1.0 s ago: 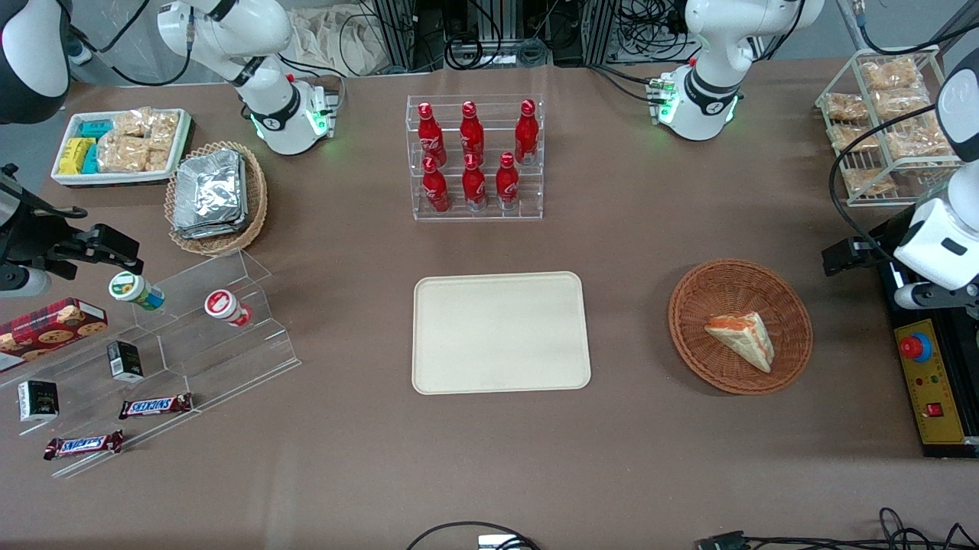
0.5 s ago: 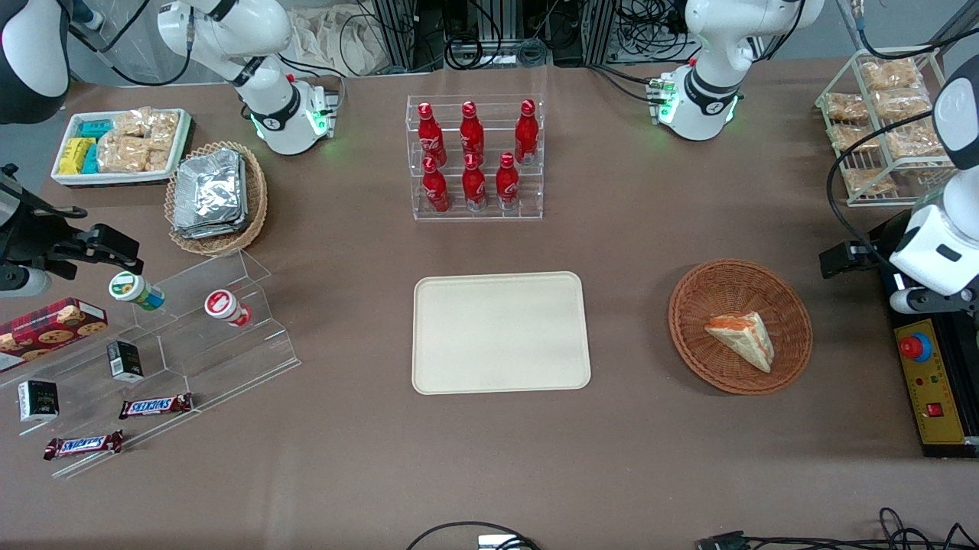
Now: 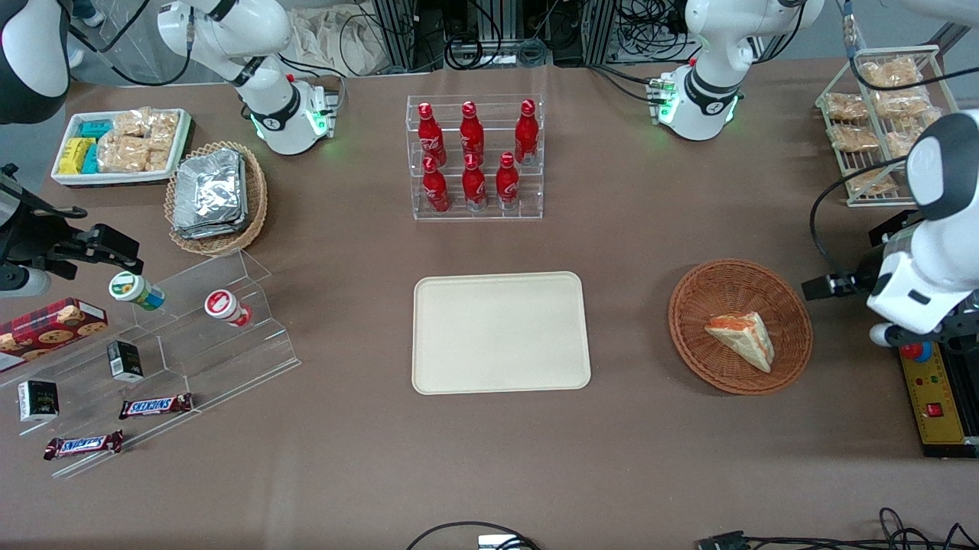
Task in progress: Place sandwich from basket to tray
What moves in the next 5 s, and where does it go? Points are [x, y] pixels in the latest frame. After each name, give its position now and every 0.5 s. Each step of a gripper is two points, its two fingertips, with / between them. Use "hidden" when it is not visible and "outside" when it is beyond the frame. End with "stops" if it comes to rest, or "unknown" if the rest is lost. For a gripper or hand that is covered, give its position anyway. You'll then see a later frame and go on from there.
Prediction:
triangular sandwich: [743, 338] [743, 338] [743, 338] [743, 338] [732, 338] [688, 339] [643, 340] [607, 343] [582, 348] [557, 353] [557, 353]
right gripper: [803, 284]/[808, 299] [787, 320]/[795, 335] [766, 337]/[777, 351] [742, 337]/[754, 351] [713, 335]/[728, 343] [672, 340]/[690, 347] [631, 346]/[653, 351] [596, 351]/[620, 354] [572, 355]/[595, 357] [548, 359]/[569, 361] [644, 316]/[660, 324]

